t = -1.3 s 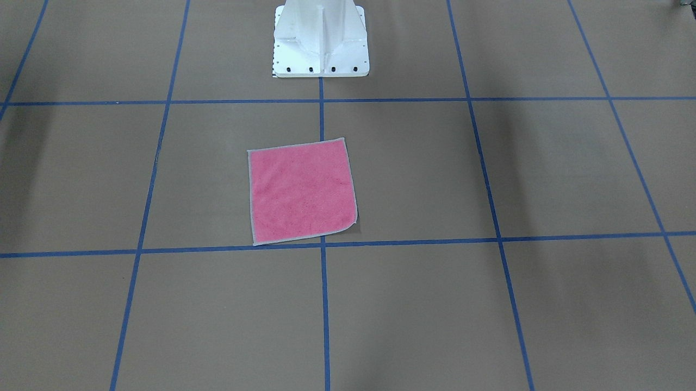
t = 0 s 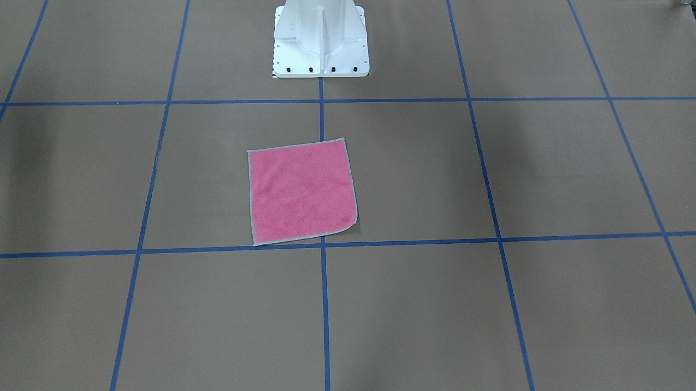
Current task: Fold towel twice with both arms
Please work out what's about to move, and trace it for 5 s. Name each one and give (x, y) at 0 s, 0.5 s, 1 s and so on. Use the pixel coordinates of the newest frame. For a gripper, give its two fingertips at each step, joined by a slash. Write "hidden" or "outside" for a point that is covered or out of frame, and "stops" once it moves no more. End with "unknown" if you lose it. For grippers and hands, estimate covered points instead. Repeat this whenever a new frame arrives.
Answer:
robot's left gripper: outside (584, 190)/(537, 180) (444, 163)/(406, 159) (385, 145)/(352, 148) (366, 138)/(333, 143) (355, 144)/(325, 149) (350, 144)/(325, 148) (347, 143)/(326, 147) stops
robot's right gripper: outside outside outside (54, 194)/(11, 201) (114, 195)/(77, 198) (120, 194)/(83, 197) stops

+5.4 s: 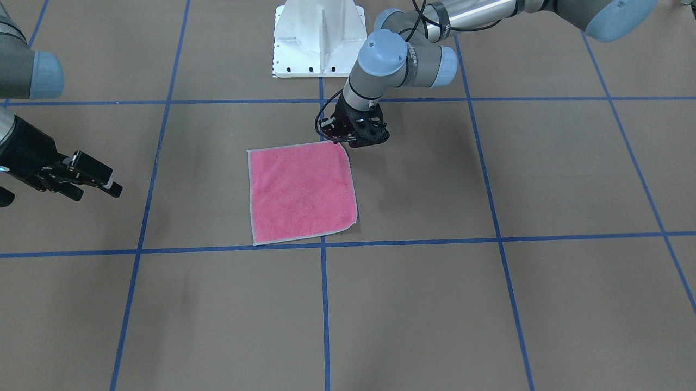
robot's right gripper: (120, 195)/(83, 198) (129, 191)/(93, 194) (205, 175)/(170, 176) (254, 168)/(220, 167) (270, 169)/(237, 165) (270, 166)/(242, 162) (265, 164)/(239, 160) (265, 161)/(242, 158) (266, 159)/(243, 156) (261, 159)/(248, 158) (258, 160)/(251, 159)

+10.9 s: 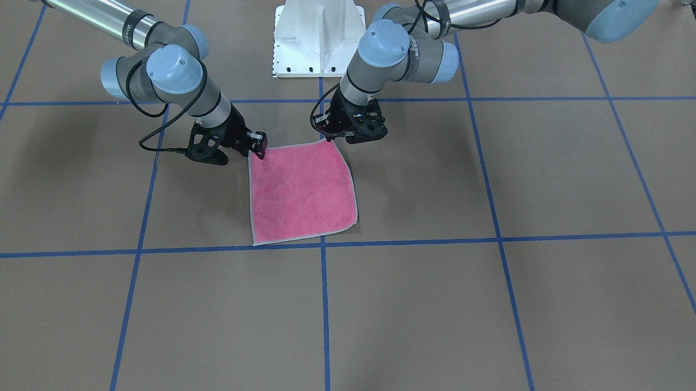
robot's right gripper: (263, 157)/(248, 155) (260, 157)/(253, 156) (257, 157)/(256, 156) (263, 157)/(247, 155) (265, 158)/(246, 155) (265, 158)/(246, 155) (265, 158)/(246, 155) (262, 157)/(250, 156) (257, 157)/(256, 156) (258, 155)/(258, 154) (260, 145)/(260, 145)

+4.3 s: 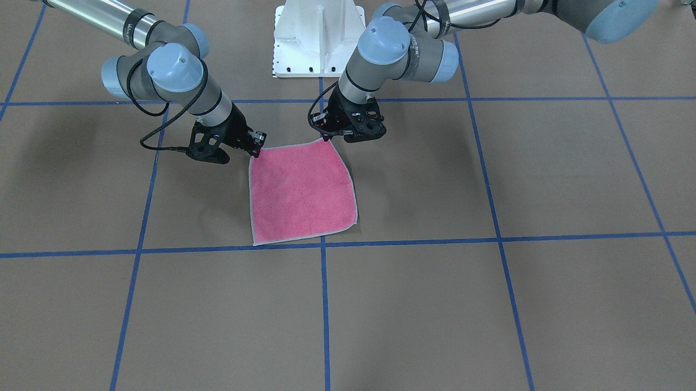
pink and grey towel: (302, 191) (301, 190) (298, 186) (295, 183) (296, 192) (295, 198) (295, 204) stops
robot's left gripper: (324, 139)/(324, 139) (323, 139)/(323, 139) (324, 136)/(324, 136) (327, 140)/(326, 140) (336, 159)/(336, 159) (338, 178)/(338, 179) (336, 184)/(336, 184) (339, 189)/(339, 189) (344, 196)/(344, 196) (342, 200)/(342, 200) (343, 203)/(343, 203)
robot's right gripper: (258, 156)/(257, 156) (261, 149)/(260, 149) (258, 137)/(257, 137) (261, 138)/(260, 138) (258, 160)/(257, 160) (255, 184)/(254, 184) (248, 196)/(247, 196) (255, 198)/(255, 198) (252, 202)/(252, 202) stops

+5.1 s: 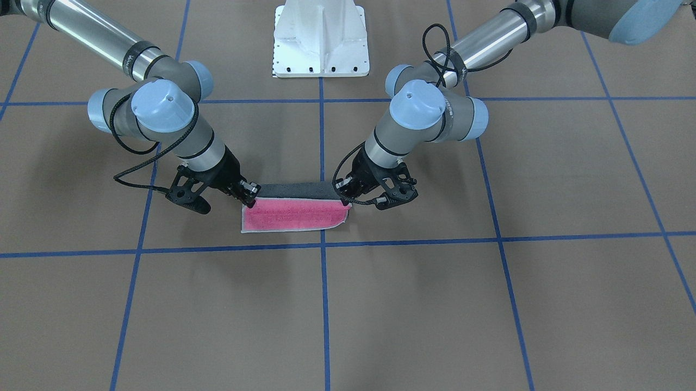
pink and grey towel: (295, 206) (296, 206) (297, 208) (298, 209) (298, 209) (298, 209) (298, 209) (298, 209) (296, 208) (288, 206) (280, 203)
robot's left gripper: (343, 203)/(343, 203) (344, 204)/(344, 204) (346, 202)/(337, 204) (356, 197)/(325, 204) (359, 197)/(326, 205) (379, 200)/(345, 208) (387, 203)/(353, 212) (389, 204)/(356, 214) (390, 205)/(357, 215) (393, 207)/(360, 217) (395, 210)/(363, 221)
robot's right gripper: (252, 206)/(252, 206) (254, 206)/(252, 205) (264, 209)/(239, 201) (259, 214)/(228, 203) (256, 211)/(226, 200) (260, 202)/(229, 192) (263, 194)/(233, 184) (256, 195)/(242, 190) (249, 194)/(248, 193) (235, 197)/(234, 197) (225, 196)/(224, 196)

